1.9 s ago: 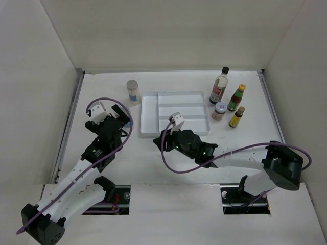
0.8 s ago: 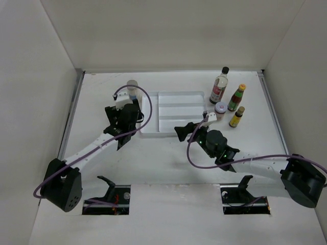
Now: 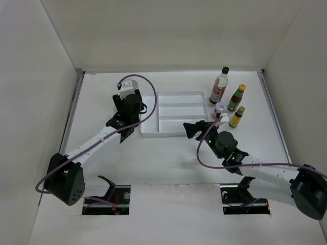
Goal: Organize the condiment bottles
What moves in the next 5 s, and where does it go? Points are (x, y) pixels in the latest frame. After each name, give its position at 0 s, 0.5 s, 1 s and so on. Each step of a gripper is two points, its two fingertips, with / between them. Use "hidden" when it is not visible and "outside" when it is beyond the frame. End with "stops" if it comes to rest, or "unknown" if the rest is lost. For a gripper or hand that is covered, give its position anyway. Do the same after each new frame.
robot's left gripper: (124, 102)/(135, 99) (158, 76)/(169, 75) (162, 84)/(172, 84) (153, 80)/(171, 79) (123, 79)/(141, 74) (123, 87)/(135, 83) (126, 77)/(137, 74) (178, 57)/(190, 57) (179, 78)/(189, 79) (178, 77)/(188, 78) (179, 84)/(189, 86)
robot's right gripper: (184, 123)/(196, 122) (193, 118)/(204, 120) (195, 117)/(206, 119) (196, 117)/(207, 119) (195, 118)/(206, 121) (193, 120)/(205, 122) (194, 119)/(206, 121) (201, 116)/(212, 119) (204, 116)/(215, 120) stops

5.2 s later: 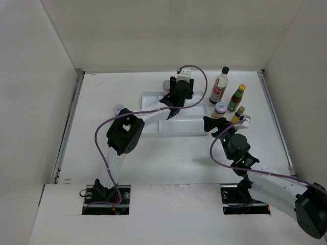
tall clear bottle with black cap: (219, 87) (219, 87) (219, 87) (219, 87) (219, 87) (219, 87) (220, 87) (211, 76) (202, 83) (199, 85) (197, 86)
robot's left gripper: (177, 86)/(188, 87) (174, 86)/(190, 88) (178, 82)/(195, 84) (156, 83)/(166, 82) (129, 119)/(141, 115) (134, 121)/(147, 117) (138, 121)/(151, 118) stops
robot's right gripper: (205, 116)/(215, 120) (205, 116)/(215, 120) (207, 115)/(217, 119) (206, 106)/(210, 107) (215, 71)/(231, 77) (215, 75)/(228, 79) (223, 73)/(229, 75) (214, 62)/(221, 63) (203, 71)/(210, 72) (201, 73)/(207, 74) (196, 76)/(211, 79)

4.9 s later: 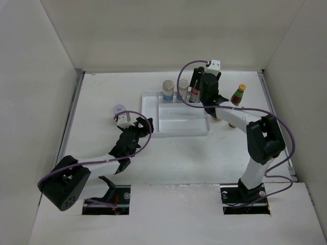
short jar with white lid: (121, 113) hidden hidden hidden hidden hidden hidden hidden (171, 106) stops
robot's left gripper: (138, 121)/(151, 118) (134, 120)/(148, 116) (112, 111)/(128, 102) (114, 111)/(126, 105) (115, 108)/(126, 104) (156, 94)/(167, 93) (165, 101)/(176, 101) (159, 102)/(176, 102) (138, 117)/(155, 114) (131, 123)/(147, 117) (131, 123)/(148, 117)
robot's right gripper: (195, 76)/(208, 78) (215, 91)/(216, 91) (198, 119)/(210, 121) (192, 122)/(204, 123) (193, 120)/(205, 122) (196, 120)/(208, 122) (198, 120)/(210, 122) (197, 120)/(210, 123) (204, 102)/(219, 108) (216, 101)/(231, 107) (215, 105)/(229, 110)

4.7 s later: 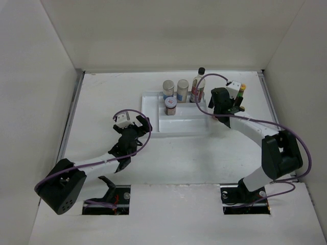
short jar with white lid: (220, 111) hidden (203, 106) (201, 104) (198, 104) stops
small yellow-label bottle: (237, 117) (237, 117) (237, 117) (237, 117) (237, 117) (237, 117) hidden hidden hidden (195, 113) (176, 116)
robot's right gripper: (217, 103)/(232, 108) (217, 104)/(228, 108) (212, 99)/(224, 102) (197, 100)/(209, 101) (195, 98)/(206, 100) (192, 100)/(207, 102) (234, 93)/(250, 103) (236, 105)/(249, 112) (238, 107)/(243, 109) (191, 104)/(197, 105) (165, 109)/(171, 108)

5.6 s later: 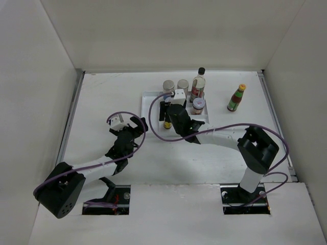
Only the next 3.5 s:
green-label sauce bottle with yellow cap: (237, 99) (237, 99) (237, 99) (228, 101) (212, 106) (196, 115) stops
robot's right gripper: (161, 109)/(174, 108) (220, 77)/(237, 83) (234, 86)/(249, 91) (238, 91)/(245, 93) (215, 92)/(222, 93) (196, 105)/(202, 105) (193, 102)/(211, 104) (228, 106)/(240, 116)

